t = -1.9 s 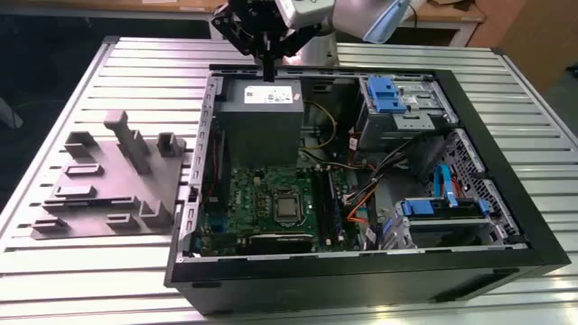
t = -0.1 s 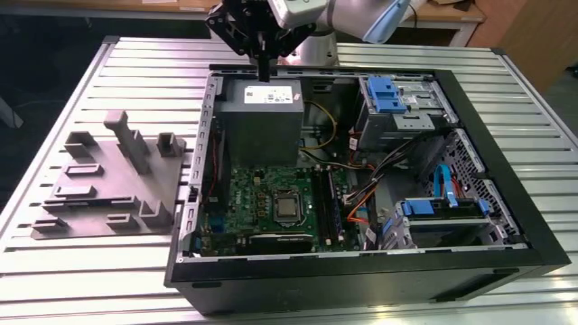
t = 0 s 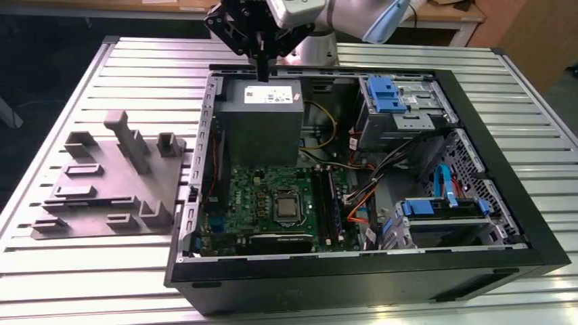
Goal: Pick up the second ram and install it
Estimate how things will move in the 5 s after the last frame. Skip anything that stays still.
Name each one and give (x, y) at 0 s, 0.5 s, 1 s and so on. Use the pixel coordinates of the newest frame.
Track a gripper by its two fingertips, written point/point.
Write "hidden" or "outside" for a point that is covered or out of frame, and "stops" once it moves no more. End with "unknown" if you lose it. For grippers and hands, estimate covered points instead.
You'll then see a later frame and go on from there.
gripper: (265, 83)/(265, 83) (259, 83)/(258, 83) (253, 83)/(253, 83) (247, 83)/(247, 83) (239, 83)/(239, 83) (231, 83)/(231, 83) (224, 83)/(224, 83) (218, 83)/(218, 83) (211, 83)/(211, 83) (204, 84)/(204, 84) (196, 84)/(196, 84)

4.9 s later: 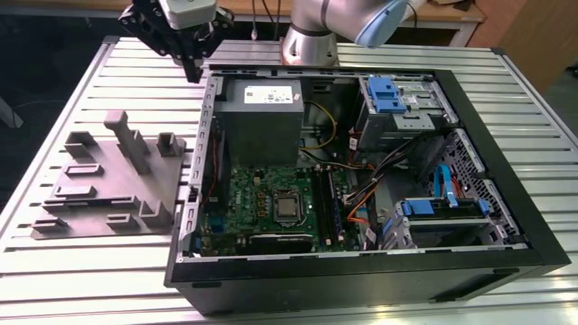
gripper: (197, 84)/(197, 84) (190, 85)/(190, 85) (182, 86)/(182, 86) (177, 87)/(177, 87) (171, 90)/(171, 90) (165, 92)/(165, 92) (160, 95)/(160, 95) (155, 97)/(155, 97) (151, 100)/(151, 100) (146, 102)/(146, 102) (141, 105)/(141, 105)

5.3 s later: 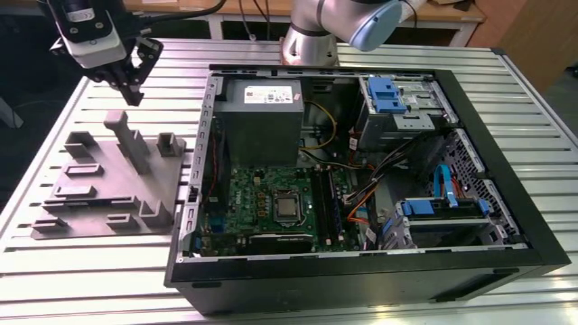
gripper: (139, 107)/(139, 107) (135, 110)/(134, 110) (130, 113)/(130, 113) (125, 117)/(125, 117) (121, 120)/(121, 120) (116, 123)/(116, 123) (110, 126)/(110, 126) (105, 129)/(105, 129) (101, 132)/(101, 132) (96, 135)/(96, 135) (92, 138)/(91, 138)

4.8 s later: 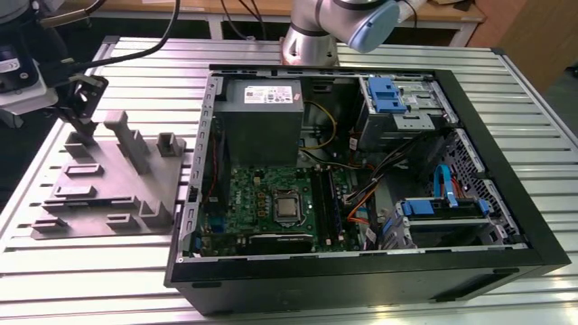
gripper: (93, 137)/(93, 137) (89, 140)/(89, 140) (88, 145)/(88, 145) (86, 148)/(86, 148) (85, 152)/(85, 152) (84, 156)/(84, 156) stops

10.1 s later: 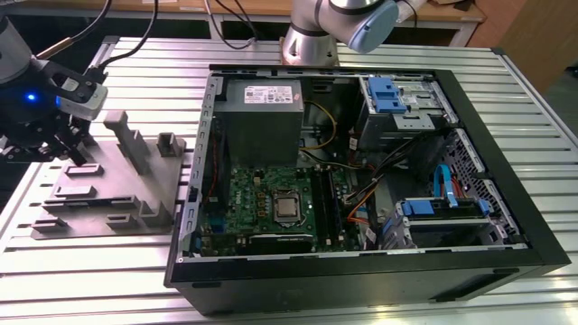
gripper: (83, 166)/(83, 166) (83, 167)/(83, 167) (84, 168)/(83, 168) (84, 169)/(84, 169) (84, 170)/(84, 170) (84, 171)/(84, 171) (84, 172)/(84, 172) (84, 173)/(84, 173) (84, 178)/(83, 178) (83, 184)/(83, 185) (84, 190)/(84, 190)

